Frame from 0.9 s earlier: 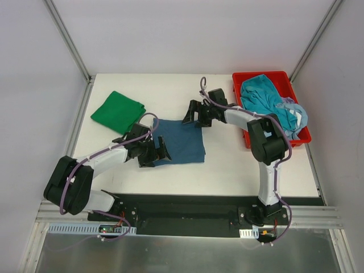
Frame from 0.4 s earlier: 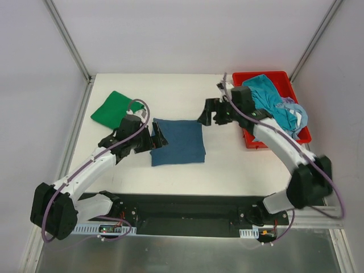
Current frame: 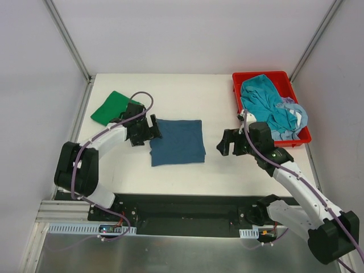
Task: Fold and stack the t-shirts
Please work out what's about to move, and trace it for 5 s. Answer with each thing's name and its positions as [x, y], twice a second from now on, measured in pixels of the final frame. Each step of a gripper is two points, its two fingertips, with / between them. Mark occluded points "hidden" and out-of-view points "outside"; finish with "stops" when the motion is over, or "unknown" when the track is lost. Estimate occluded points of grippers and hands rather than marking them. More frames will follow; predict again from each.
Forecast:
folded dark blue t-shirt: [178, 142] [178, 142] [172, 143] [155, 136] [138, 122] [133, 114] [128, 107] [125, 108] [121, 108] stops
robot's left gripper: [145, 143]/[162, 137] [153, 144]/[163, 141] [163, 143]/[164, 143] [141, 124]/[142, 124] [126, 104]/[127, 104] [124, 96]/[124, 96] [120, 88]/[121, 89] [115, 90]/[115, 91] [111, 92]/[112, 92] [99, 88]/[115, 97] [104, 99]/[122, 107]
robot's right gripper: [218, 146]/[234, 144] [222, 146]/[240, 143] [228, 144]/[247, 142] [238, 139]/[259, 139] [240, 139]/[260, 140] [242, 139]/[262, 140] stops

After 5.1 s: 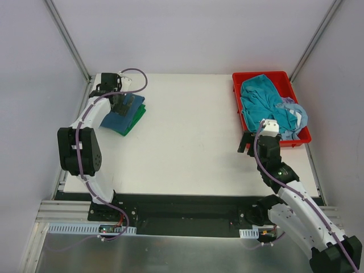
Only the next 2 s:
folded dark blue t-shirt: [119, 108] [119, 108] [115, 101] [113, 99] [113, 99]
folded green t-shirt: [118, 112] [118, 111] [118, 104] stops
robot's left gripper: [105, 104]/[122, 112] [111, 113]/[128, 118] [112, 104]/[130, 106] [112, 93]/[130, 94] [127, 114]/[145, 113]

